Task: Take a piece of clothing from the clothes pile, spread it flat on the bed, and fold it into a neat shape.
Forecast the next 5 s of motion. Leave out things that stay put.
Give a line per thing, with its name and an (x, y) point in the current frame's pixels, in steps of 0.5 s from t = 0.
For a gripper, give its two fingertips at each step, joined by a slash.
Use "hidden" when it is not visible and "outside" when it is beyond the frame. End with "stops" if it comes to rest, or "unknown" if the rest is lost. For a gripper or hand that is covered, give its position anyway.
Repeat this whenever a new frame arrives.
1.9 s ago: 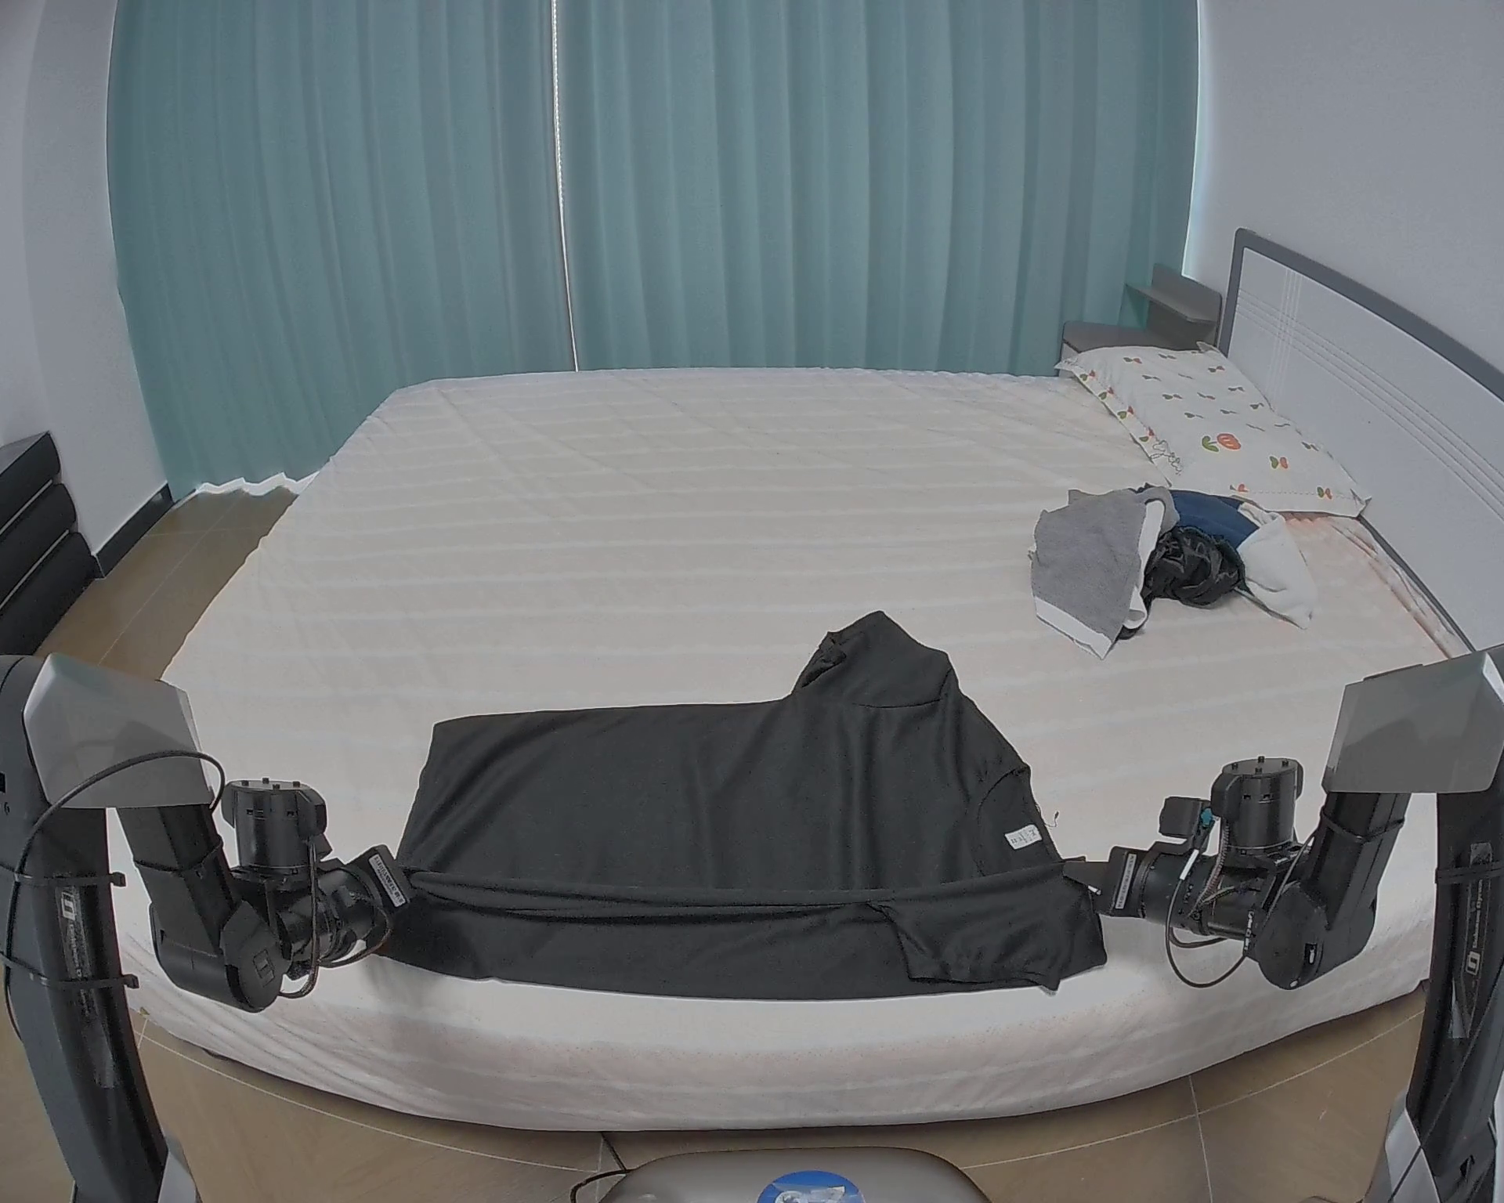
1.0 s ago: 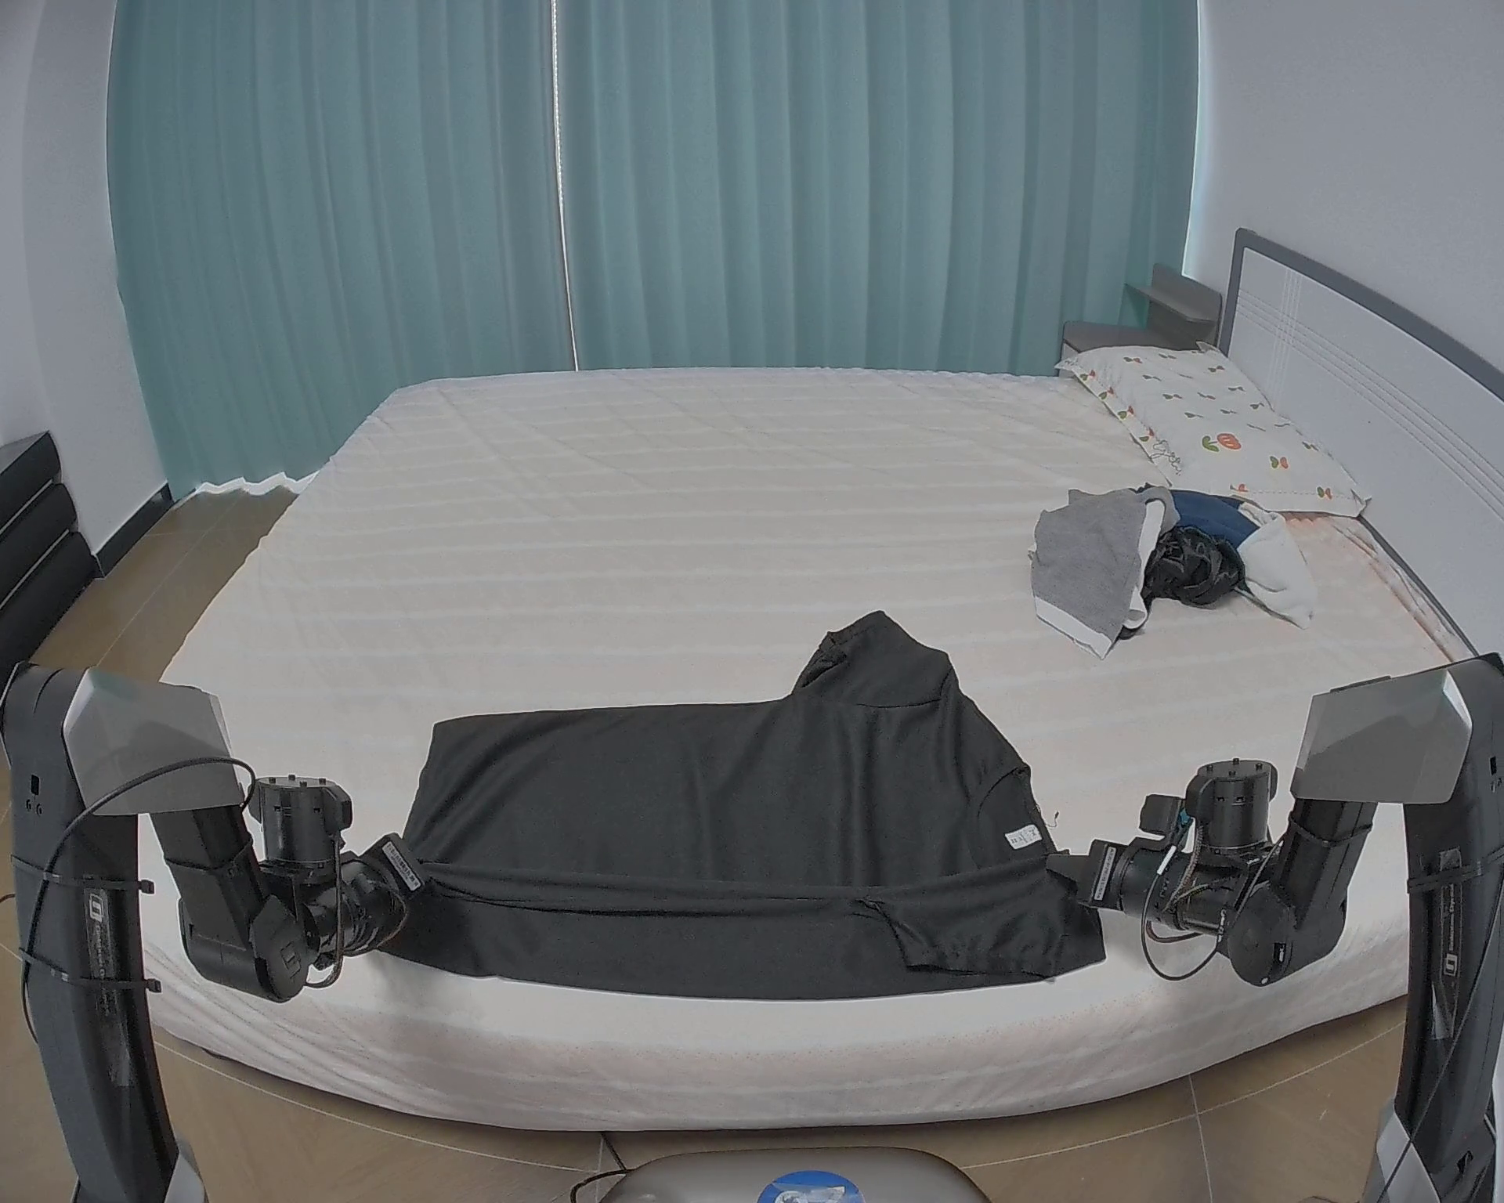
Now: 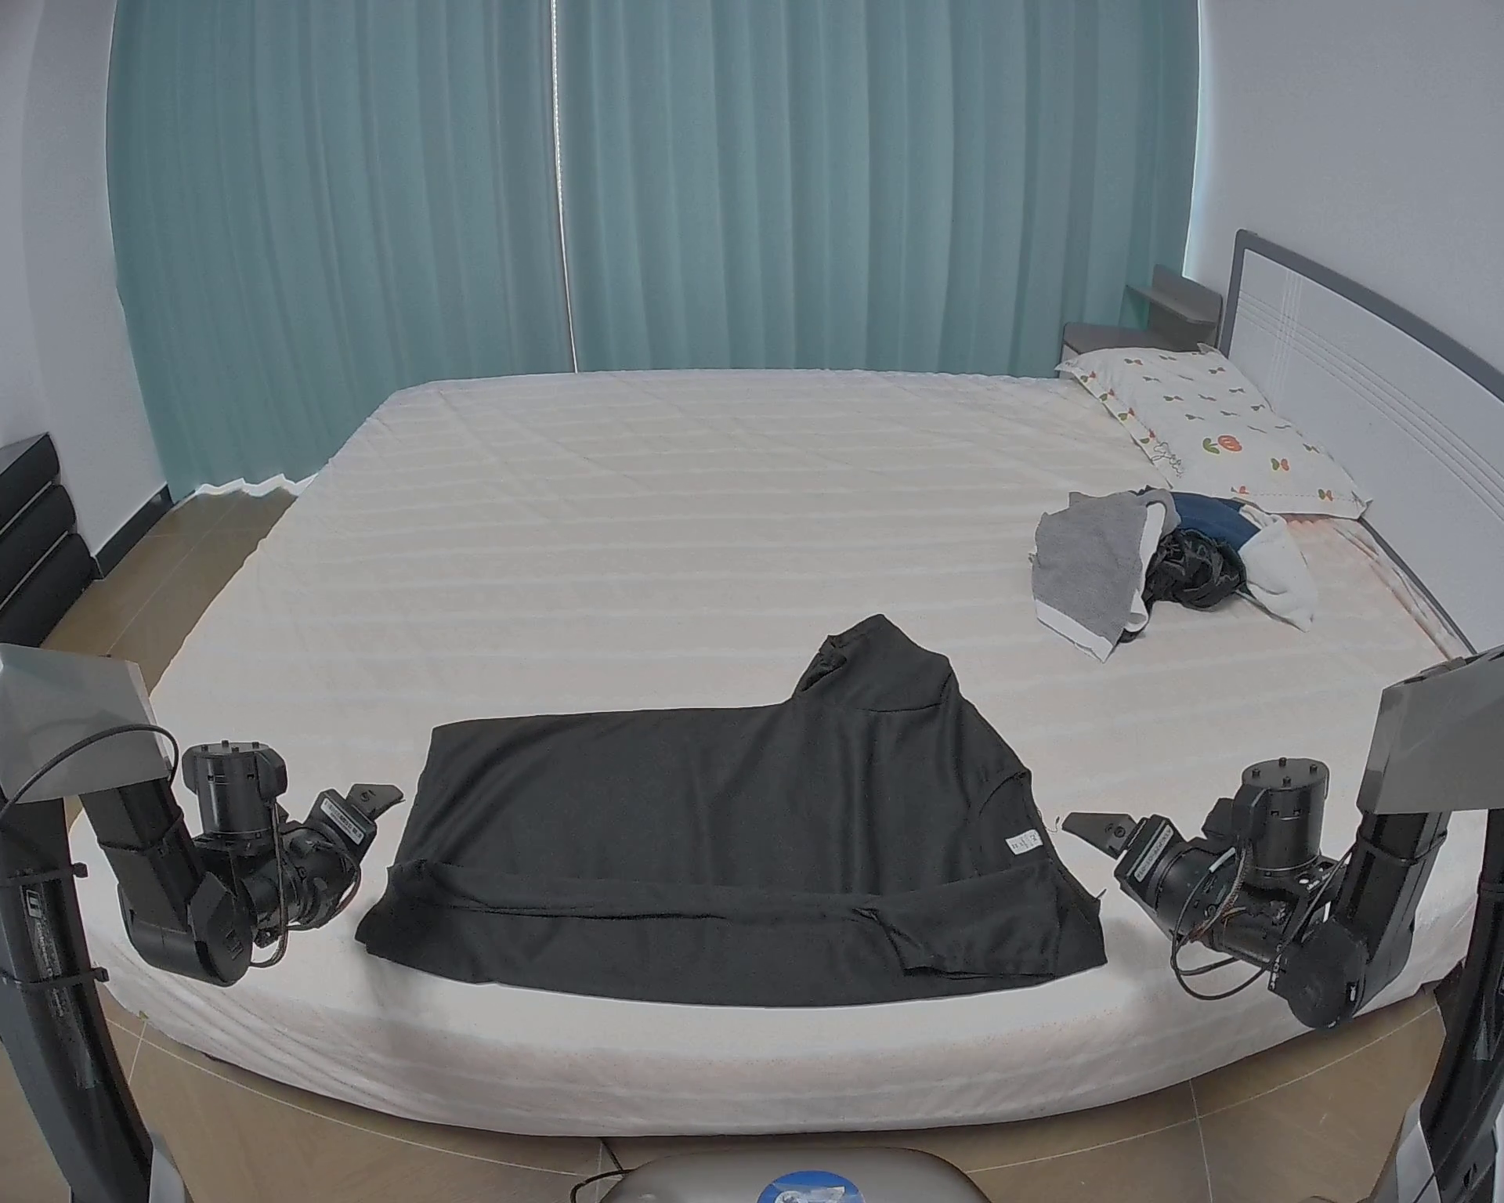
black T-shirt: (761, 841) (763, 874) (764, 900) stops
robot's left gripper: (353, 870)/(398, 793) (366, 906)/(427, 844) (368, 952)/(444, 901) (399, 964)/(479, 918) (394, 920)/(459, 856) (351, 862)/(392, 781) (358, 908)/(421, 851) (398, 895)/(406, 888) (379, 890)/(383, 886) stops
robot's right gripper: (1075, 813)/(1129, 875) (1054, 851)/(1107, 913) (1044, 884)/(1100, 942) (1043, 887)/(1100, 944) (1043, 886)/(1099, 944) (1043, 888)/(1099, 946) (1041, 894)/(1099, 950) (1040, 896)/(1098, 952) (1040, 895)/(1100, 949) (1014, 892)/(1086, 920) (993, 886)/(1067, 903)

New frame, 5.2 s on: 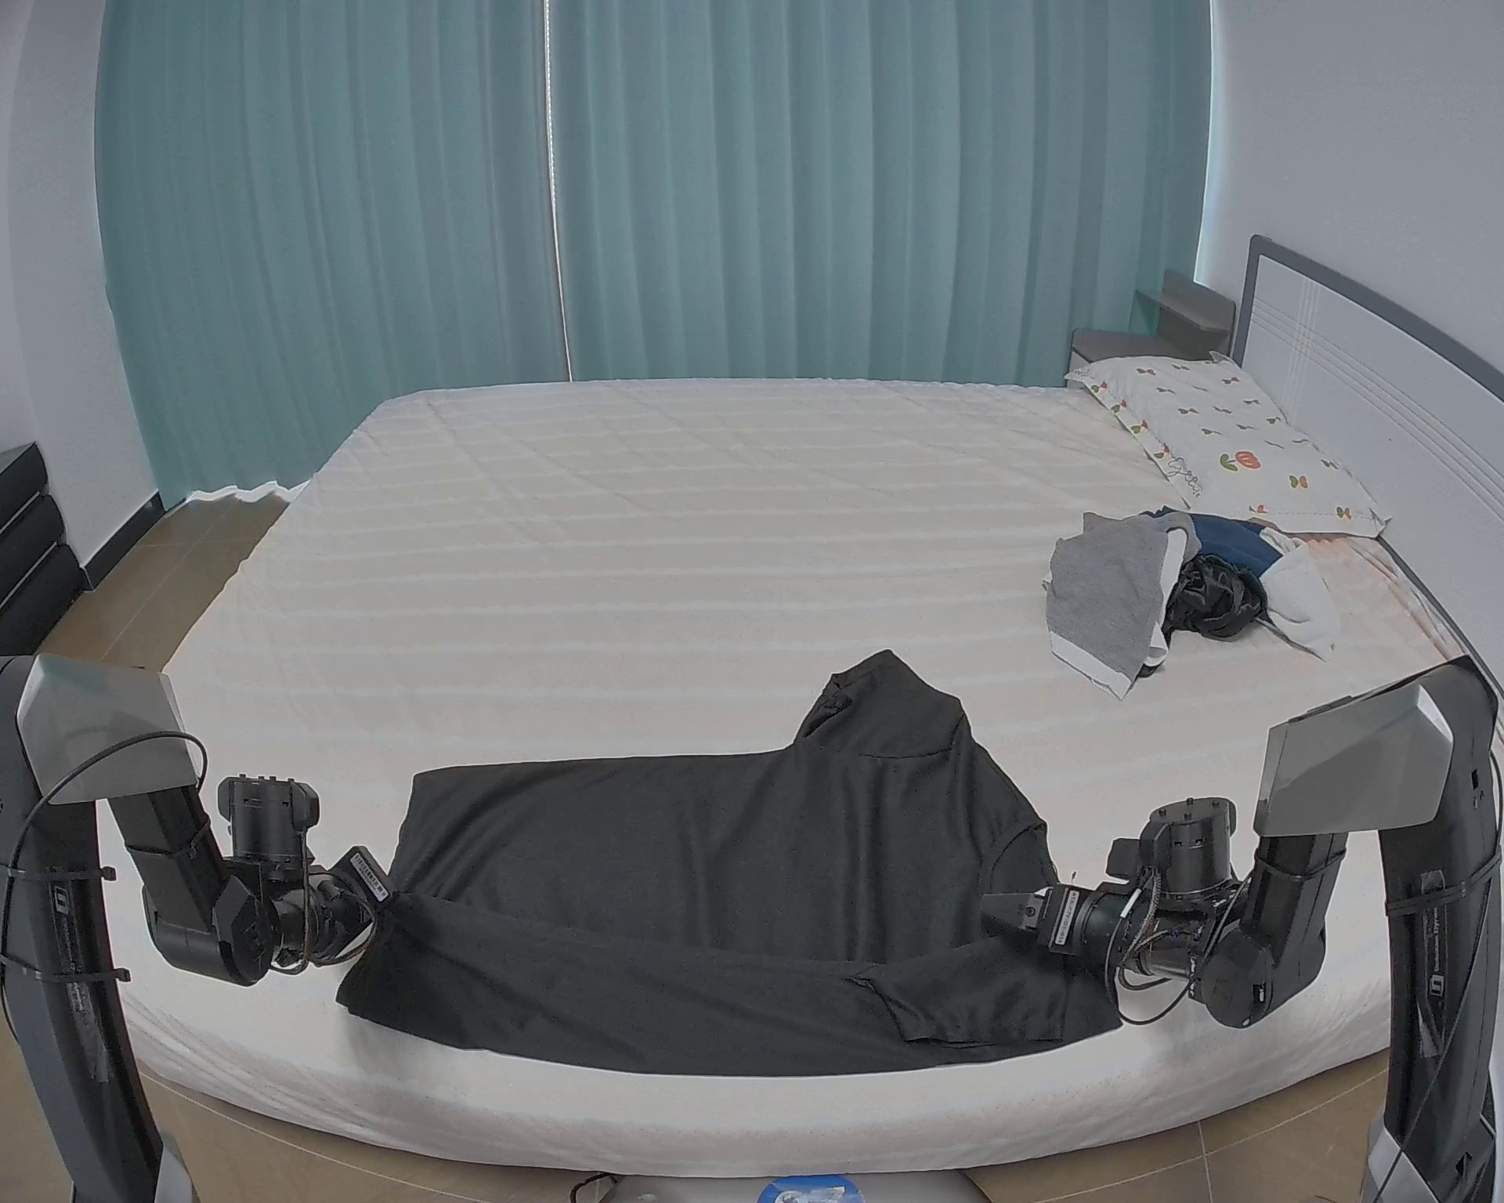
black T-shirt: (761, 898) (761, 898) (761, 895) (761, 893) (761, 892) (761, 890) (762, 878) (766, 844) stops
robot's left gripper: (382, 897)/(386, 894) (382, 898)/(386, 894) (382, 898)/(386, 895) (378, 899)/(382, 895) (378, 899)/(383, 894) (334, 911)/(394, 848) (335, 933)/(394, 863) (338, 957)/(400, 893) (367, 947)/(395, 924) (362, 958)/(365, 954) (362, 958)/(366, 955)
robot's right gripper: (989, 892)/(1061, 908) (1027, 900)/(1031, 901) (1054, 867)/(1058, 868) (1048, 849)/(1052, 850) (1043, 848)/(1047, 849) (1027, 818)/(1088, 857) (1053, 854)/(1106, 922) (1049, 884)/(1102, 948) (1041, 907)/(1096, 968) (1031, 909)/(1088, 969) (1007, 919)/(1073, 966)

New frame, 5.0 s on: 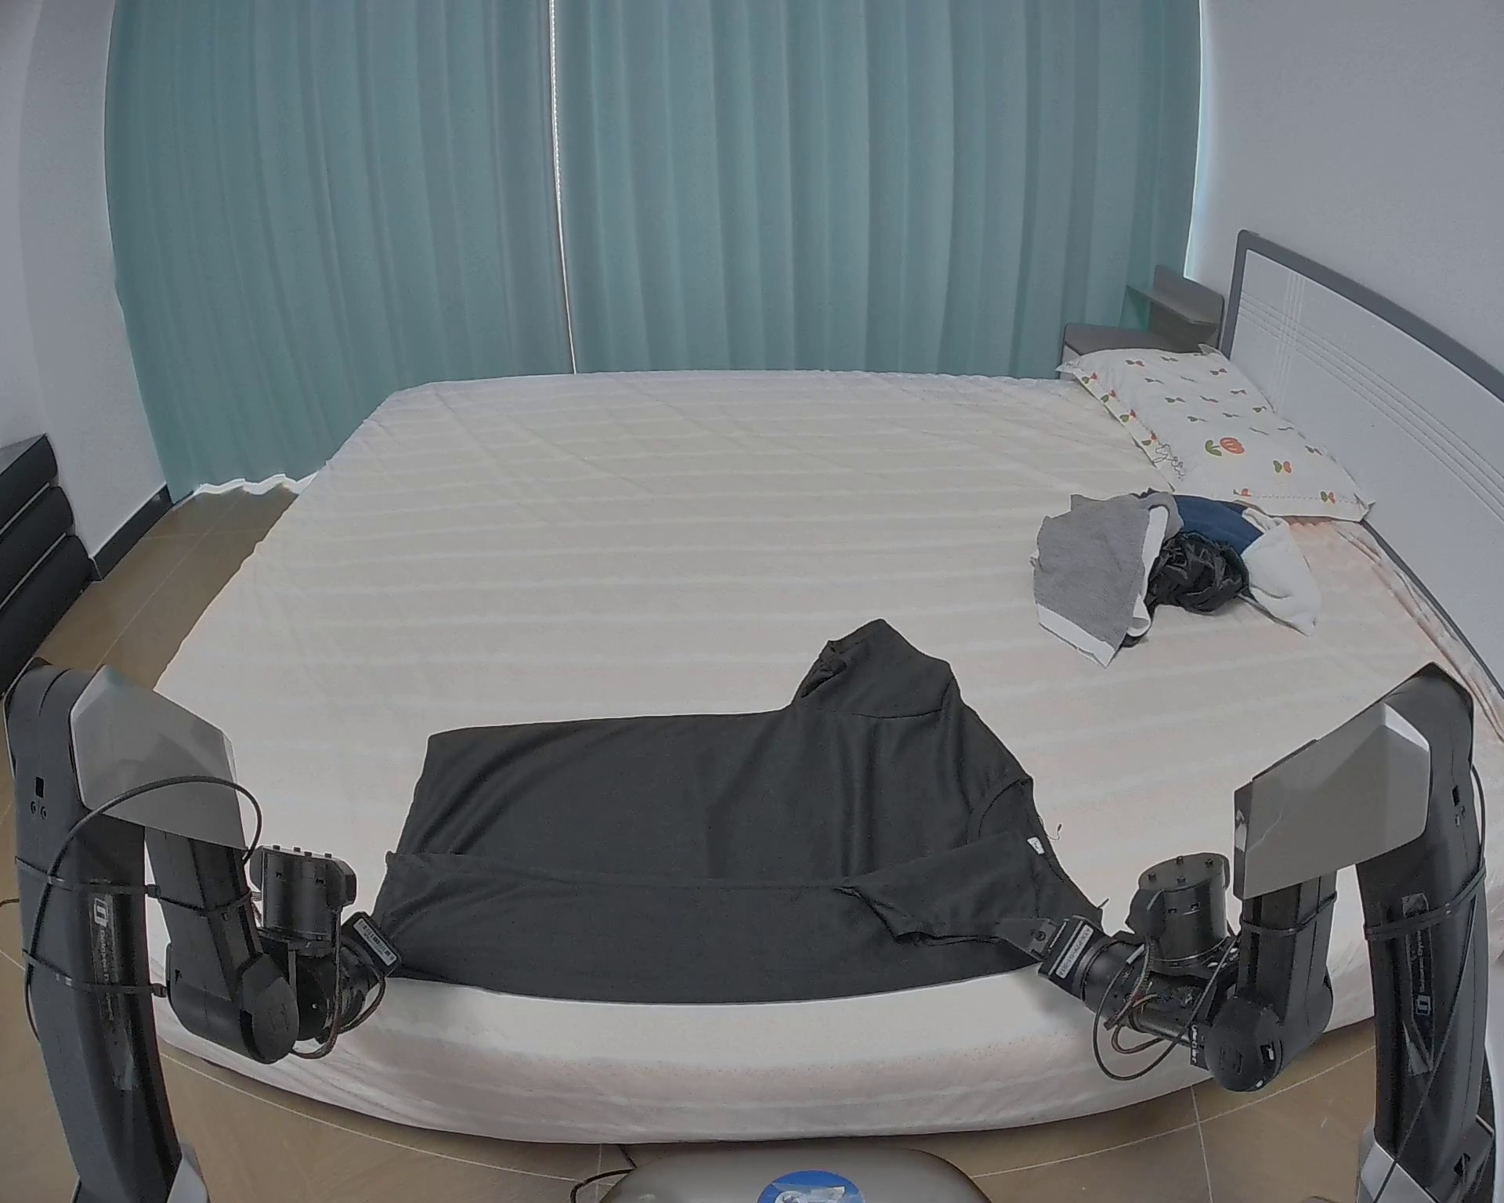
black T-shirt: (766, 841) (766, 841) (766, 841) (764, 848) (761, 864) (759, 874) (765, 878) (779, 889) (787, 921) (787, 961) (787, 961)
robot's left gripper: (362, 958)/(366, 955) (362, 958)/(366, 955) (361, 956)/(365, 952) (353, 958)/(356, 955) (348, 975)/(352, 972) (313, 1008)/(392, 964) (309, 967)/(379, 913) (307, 958)/(372, 900) (319, 942)/(378, 875) (331, 944)/(392, 878) (340, 950)/(401, 884)
robot's right gripper: (1007, 919)/(1073, 966) (998, 887)/(1052, 927) (1040, 920)/(1044, 922) (1066, 945)/(1070, 947) (1074, 966)/(1079, 968) (1044, 935)/(1115, 975) (1066, 882)/(1123, 939) (1078, 856)/(1133, 916) stops

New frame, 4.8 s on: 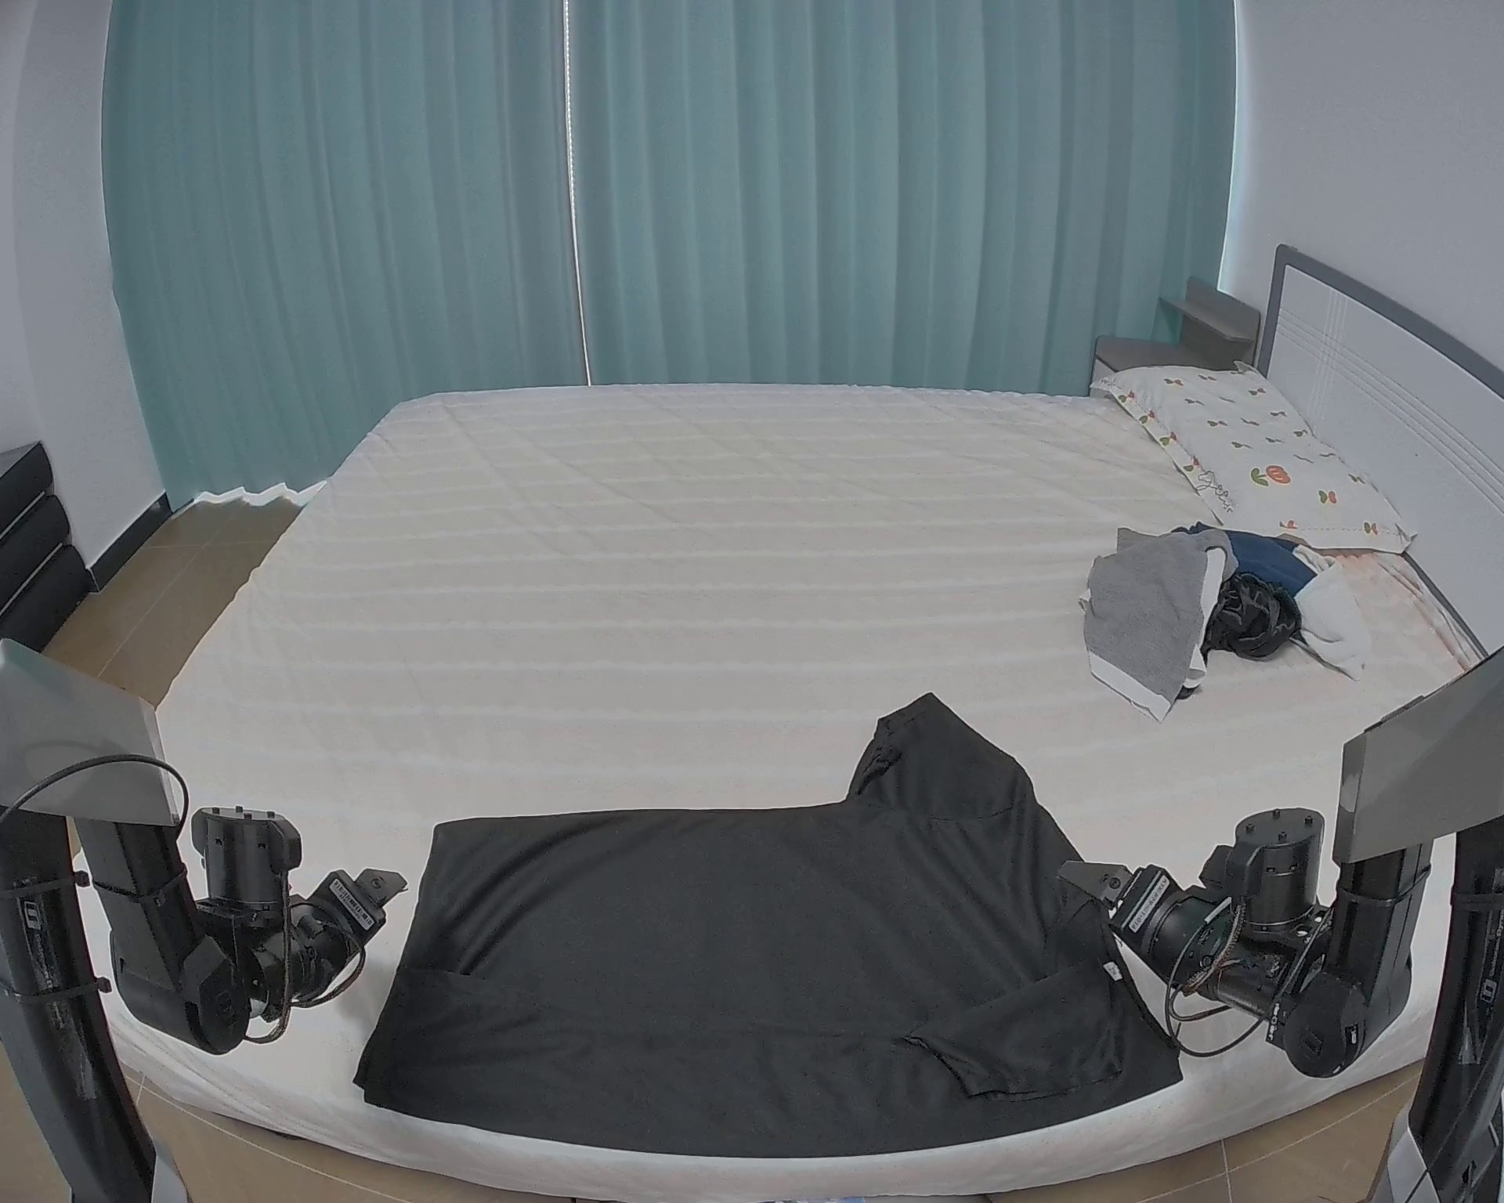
robot's left gripper: (338, 948)/(399, 882) (346, 940)/(408, 874) (382, 830)/(445, 764) (415, 809)/(481, 762) (431, 821)/(498, 775) (450, 797)/(454, 794) (438, 799)/(442, 795) (429, 826)/(491, 772) (462, 803)/(471, 796) (434, 802)/(438, 798) (434, 832)/(498, 779)
robot's right gripper: (1069, 863)/(1125, 921) (1067, 866)/(1123, 924) (1057, 883)/(1116, 938) (1051, 892)/(1111, 947) (1043, 904)/(1105, 957) stops

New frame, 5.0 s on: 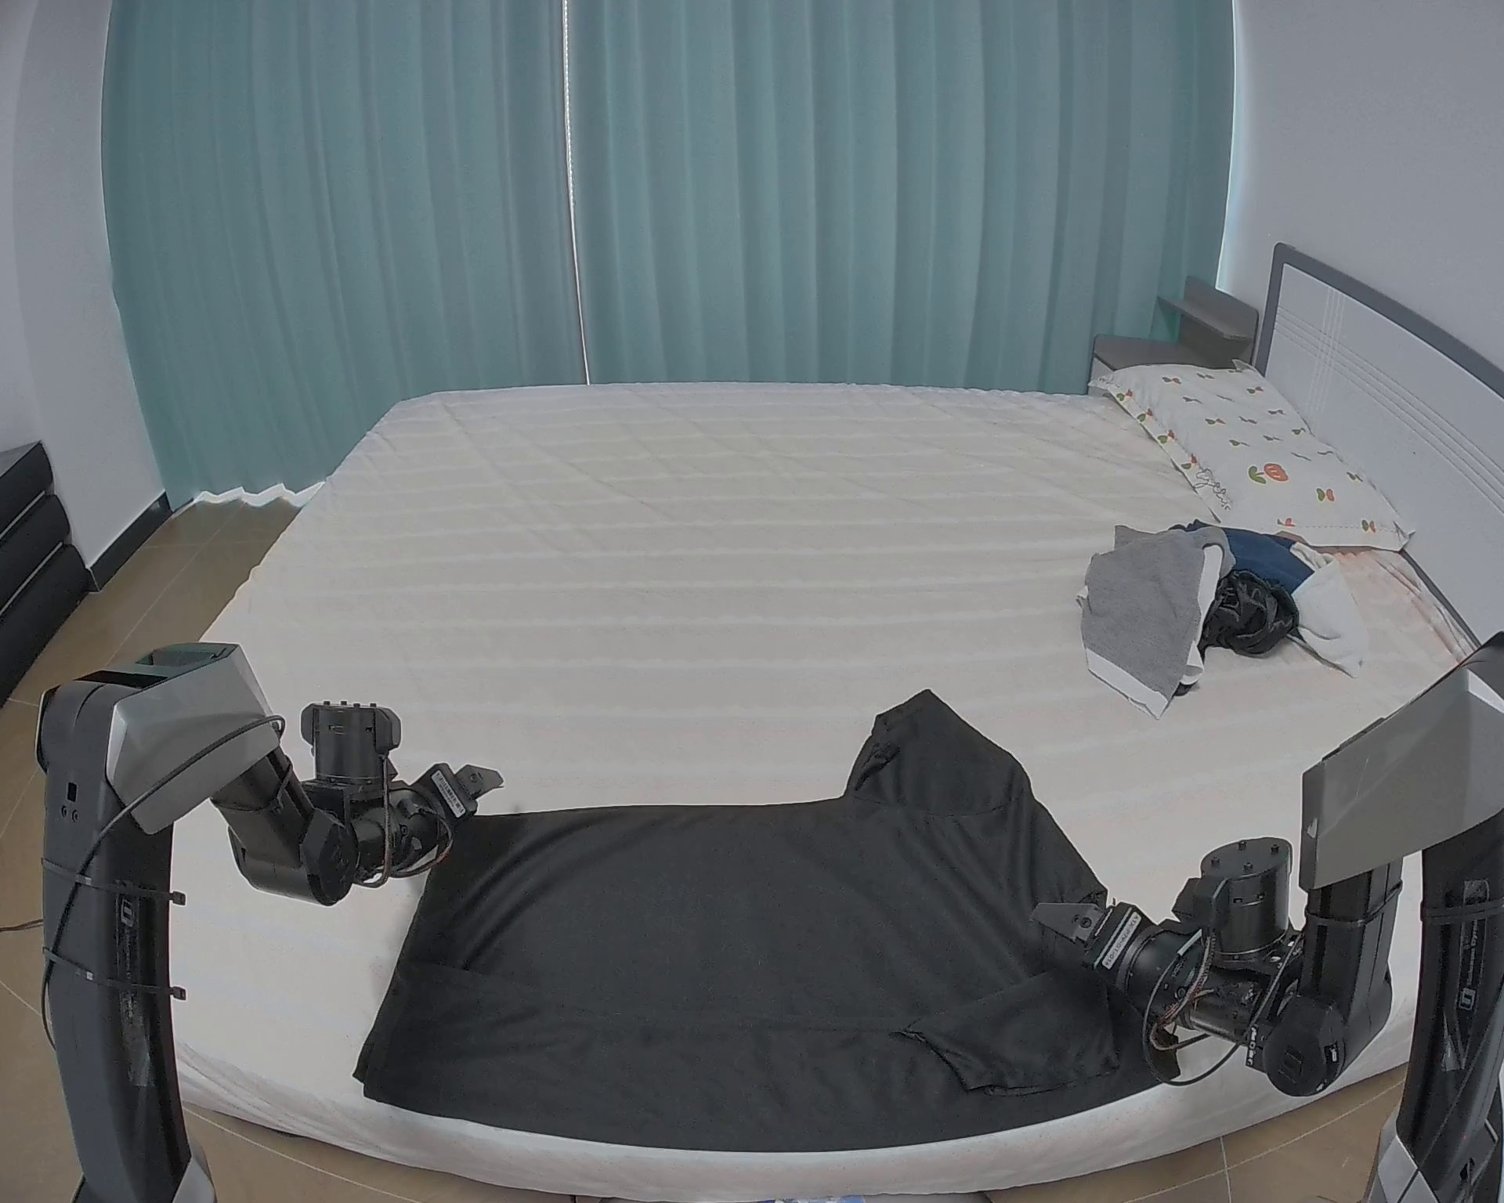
robot's left gripper: (434, 832)/(498, 779) (456, 796)/(460, 794) (441, 806)/(445, 803) (440, 807)/(444, 804) (440, 808)/(443, 805) (440, 809)/(443, 805) (440, 810)/(443, 807) (440, 808)/(443, 804) (418, 771)/(422, 768) (412, 776)/(416, 773) (401, 772)/(405, 769)
robot's right gripper: (1042, 904)/(1104, 957) (1042, 904)/(1104, 956) (1039, 859)/(1100, 913) (1007, 796)/(1077, 835) (979, 720)/(1050, 758) (966, 714)/(1034, 750) (1002, 742)/(1010, 747) (1028, 721)/(1031, 723) (1041, 699)/(1044, 702) (1053, 709)/(1056, 711) (1056, 725)/(1059, 728)

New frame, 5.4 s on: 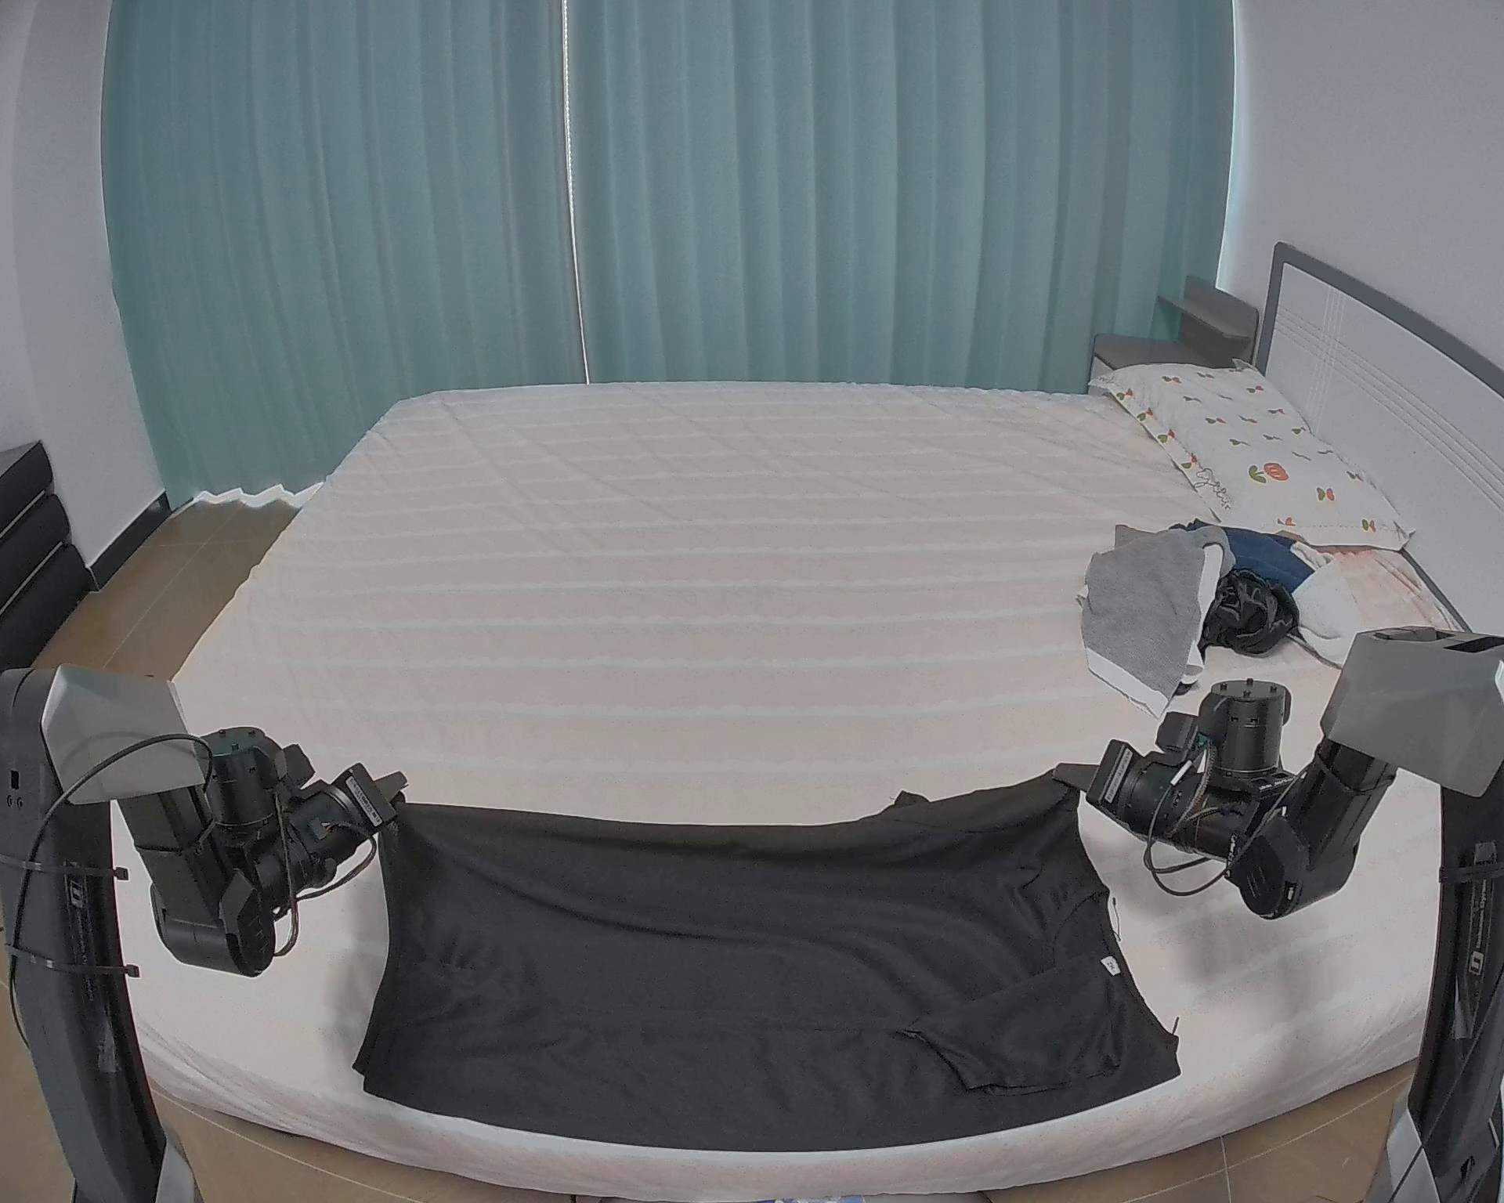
black T-shirt: (773, 973) (773, 990) (773, 1006) stops
robot's left gripper: (398, 778)/(401, 776) (396, 809)/(399, 807) (399, 854)/(402, 854) (409, 923)/(413, 924) (399, 935)/(441, 952) (372, 912)/(430, 921) (372, 903)/(434, 866) (378, 897)/(447, 844) (388, 910)/(455, 860) (403, 907)/(435, 886) (396, 870)/(399, 867)
robot's right gripper: (1064, 762)/(1067, 764) (1081, 809)/(1084, 811) (1091, 858)/(1095, 859) (1097, 929)/(1101, 929) (1088, 952)/(1102, 953) (1069, 899)/(1128, 924) (1068, 857)/(1124, 916) (1053, 821)/(1108, 876) (1064, 827)/(1112, 886) stops

